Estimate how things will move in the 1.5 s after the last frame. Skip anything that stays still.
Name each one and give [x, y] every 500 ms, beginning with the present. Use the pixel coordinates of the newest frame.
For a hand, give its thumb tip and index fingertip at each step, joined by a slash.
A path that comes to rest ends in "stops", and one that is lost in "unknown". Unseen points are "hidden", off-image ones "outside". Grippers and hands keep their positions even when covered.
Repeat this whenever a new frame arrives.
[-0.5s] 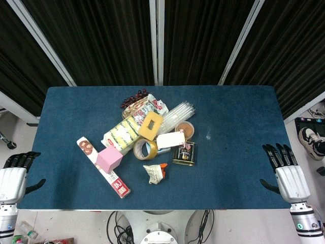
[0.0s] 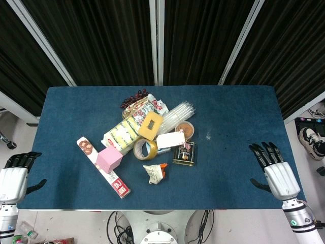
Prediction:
left robot hand: [46, 179]/[42, 153] [43, 182]/[37, 156] [36, 185]/[29, 159] [39, 184]/[32, 157]
right robot hand: [250, 179]/[249, 146] [192, 184]/[174, 159] [157, 181]/[139, 162] [161, 174]/[150, 161]

